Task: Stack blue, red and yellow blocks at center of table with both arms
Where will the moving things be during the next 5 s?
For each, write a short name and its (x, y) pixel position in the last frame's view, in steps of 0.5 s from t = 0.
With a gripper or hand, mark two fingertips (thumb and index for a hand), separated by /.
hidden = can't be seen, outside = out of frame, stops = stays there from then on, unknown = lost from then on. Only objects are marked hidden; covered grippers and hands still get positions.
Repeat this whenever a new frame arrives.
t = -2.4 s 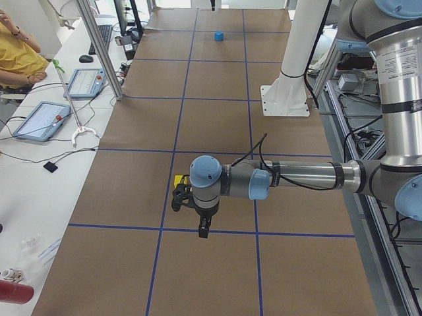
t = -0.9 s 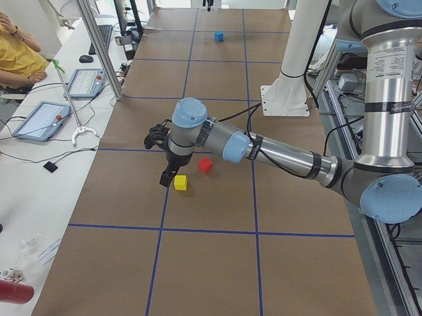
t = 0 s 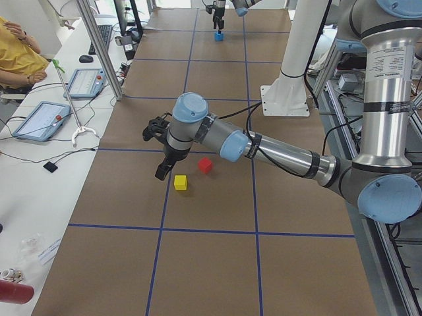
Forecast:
blue block: (219, 36) (218, 36) (216, 37) (205, 40) (187, 67) (191, 77) (194, 87) (197, 96) stops
hand on the right: (6, 26)/(3, 22) (3, 21)/(2, 17) (1, 17)/(1, 12) (1, 18)/(1, 14) (1, 19)/(1, 14) (2, 21)/(1, 17) (3, 23)/(1, 19) (4, 25)/(1, 22) (3, 26)/(1, 22) (2, 21)/(1, 17) (1, 16)/(1, 11)
robot's left gripper: (162, 178)/(176, 161) (161, 177)/(176, 160) (161, 177)/(176, 160) (162, 179)/(176, 161) (162, 180)/(176, 162) (162, 181)/(176, 163) (162, 181)/(176, 163) (162, 181)/(176, 163) (161, 175)/(175, 158) (171, 155)/(184, 140) (185, 160)/(197, 148)
robot's right gripper: (219, 37)/(215, 33) (221, 42)/(217, 37) (218, 42)/(215, 40) (199, 49)/(198, 46) (187, 71)/(188, 67) (191, 93)/(192, 88) (196, 100)/(197, 94) (193, 97)/(194, 89) (167, 63)/(170, 56) (173, 15)/(172, 9) (191, 3)/outside

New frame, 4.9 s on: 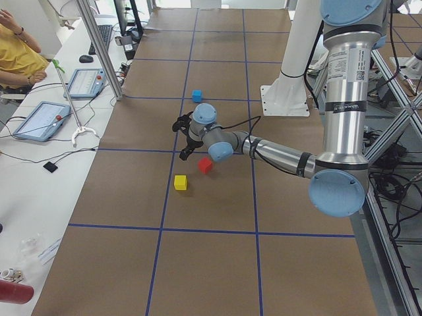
red block: (205, 165) (205, 165) (205, 165) (205, 166) (204, 160) (198, 133) (197, 106) (196, 81) (196, 84) (197, 87) (197, 88)
hand on the right: (1, 16)/(1, 11) (1, 17)/(2, 12) (1, 18)/(2, 13) (1, 18)/(2, 12) (1, 17)/(2, 12) (1, 18)/(2, 13) (3, 20)/(3, 15) (5, 22)/(5, 17) (5, 23)/(5, 19) (6, 25)/(5, 21) (6, 26)/(5, 22)
robot's left gripper: (184, 159)/(196, 146) (188, 166)/(201, 155) (192, 167)/(205, 156) (197, 168)/(209, 158) (201, 166)/(208, 159) (194, 140)/(200, 133) (188, 103)/(191, 96) (193, 86)/(194, 80) (194, 89)/(196, 84) stops
robot's right gripper: (190, 3)/outside (193, 2)/outside (193, 2)/outside (193, 2)/outside (194, 3)/outside (196, 4)/outside (198, 5)/(196, 0) stops

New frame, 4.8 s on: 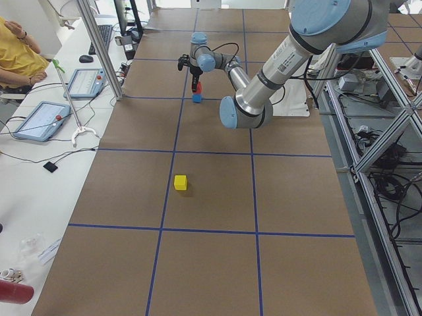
yellow block: (181, 182) (181, 182) (181, 182) (181, 182) (181, 182) (181, 182) (181, 182) (181, 182) (181, 182) (181, 182) (180, 173)
hand on the right: (7, 26)/(5, 22) (6, 26)/(4, 23) (6, 26)/(4, 23) (5, 24)/(5, 20) (3, 18)/(7, 13) stops
robot's left gripper: (194, 93)/(196, 87) (194, 92)/(195, 86) (193, 92)/(194, 86) (193, 94)/(194, 88) (191, 93)/(194, 84) (178, 102)/(185, 91) (162, 141)/(174, 129) (167, 173)/(173, 157) (171, 181)/(175, 165) (176, 184)/(181, 168) (178, 190)/(182, 175)

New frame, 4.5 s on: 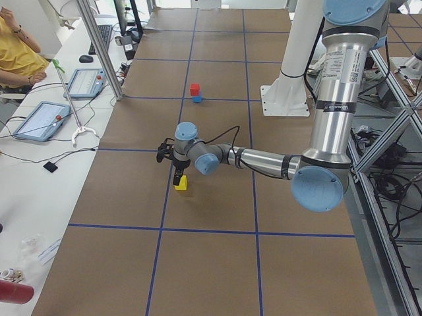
yellow block: (181, 182) (180, 173) (180, 163) (183, 141) (188, 110) (194, 80) (194, 79) (194, 81) stops
hand on the right: (1, 15)/(2, 9) (3, 17)/(4, 10) (5, 18)/(7, 12) (5, 19)/(6, 14) (4, 21)/(4, 16) (3, 22)/(1, 18) (13, 31)/(10, 27) (24, 39)/(21, 36) (36, 49)/(34, 48) (51, 59)/(54, 60) (56, 54)/(61, 53)
robot's left gripper: (176, 184)/(181, 169) (178, 190)/(183, 175) (179, 177)/(182, 169) (176, 129)/(179, 122) (191, 90)/(191, 84) (195, 82)/(195, 76) (194, 84)/(195, 79) (194, 86)/(195, 81) (194, 87)/(195, 81) (194, 86)/(195, 78) (187, 85)/(190, 75)

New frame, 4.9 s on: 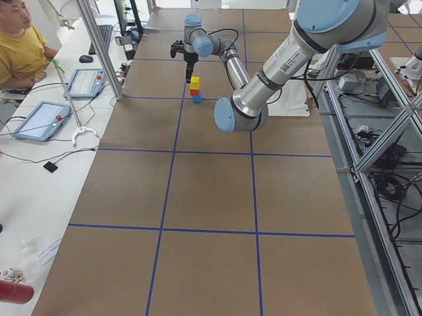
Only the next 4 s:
robot's left gripper: (189, 84)/(191, 74) (170, 109)/(178, 97) (151, 170)/(166, 154) (163, 214)/(176, 193) (179, 232)/(187, 207) (179, 234)/(187, 209) (180, 239)/(188, 214) (184, 242)/(191, 217) (189, 246)/(195, 221)
robot's right gripper: (197, 5)/outside (197, 5)/outside (197, 5)/outside (199, 6)/(197, 0) (200, 6)/(198, 1) (201, 6)/(200, 1) (206, 7)/(203, 2) stops

